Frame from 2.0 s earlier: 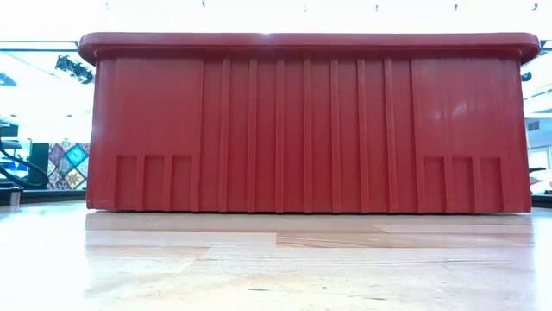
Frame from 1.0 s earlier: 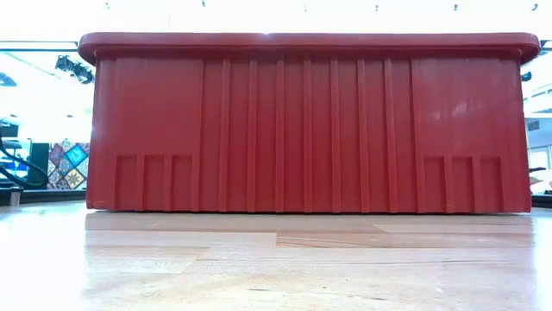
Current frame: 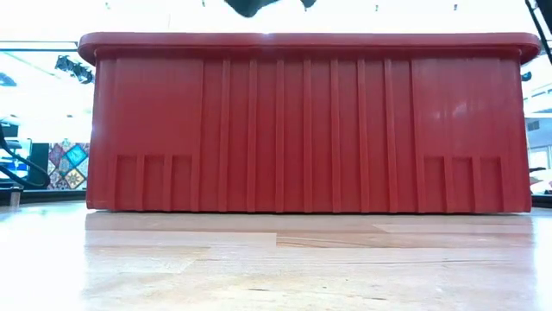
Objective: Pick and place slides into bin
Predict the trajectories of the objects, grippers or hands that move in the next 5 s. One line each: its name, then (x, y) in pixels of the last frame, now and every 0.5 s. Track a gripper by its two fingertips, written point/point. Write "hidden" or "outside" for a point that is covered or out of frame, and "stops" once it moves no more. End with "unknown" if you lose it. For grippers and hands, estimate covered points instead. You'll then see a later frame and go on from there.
right gripper: (248, 16)/(307, 7) (244, 56)/(293, 50) (240, 97)/(280, 93) (239, 125)/(272, 124) (243, 136)/(272, 135) (237, 123)/(266, 122) (234, 108)/(265, 106) (236, 106)/(269, 103) (240, 122)/(273, 120) (246, 138)/(275, 136) (253, 143)/(267, 142)

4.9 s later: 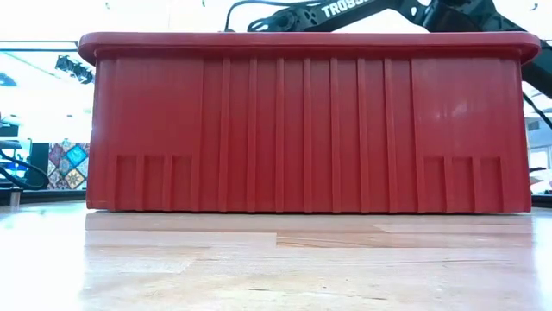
left gripper: outside outside outside outside outside outside outside outside outside (100, 30)/(118, 21) (122, 57)/(142, 55)
right gripper: (254, 145)/(269, 144) (246, 132)/(258, 131) (246, 124)/(258, 123) (257, 85)/(270, 85) (269, 48)/(281, 48) outside outside outside outside (476, 18)/(485, 18) (465, 45)/(476, 43)

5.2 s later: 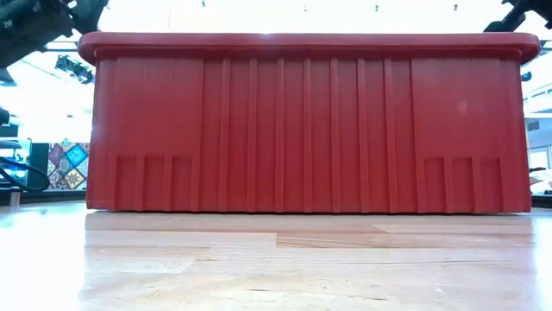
left gripper: (131, 67)/(152, 69) (140, 85)/(160, 86) stops
right gripper: (461, 56)/(473, 54) (442, 90)/(454, 88) (441, 87)/(456, 84) (445, 75)/(464, 71) (448, 66)/(470, 60) outside outside outside (474, 26)/(485, 27) (455, 75)/(472, 75) (440, 113)/(461, 111)

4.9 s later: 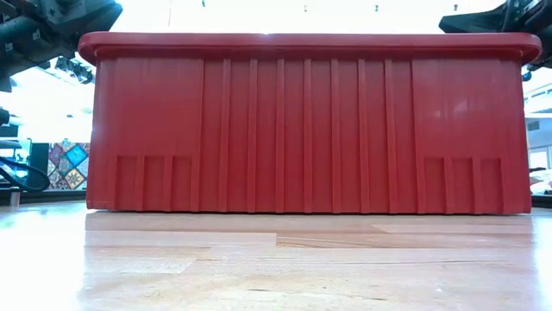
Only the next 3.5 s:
right gripper: (440, 114)/(461, 112) (439, 109)/(461, 108) (439, 105)/(460, 103) stops

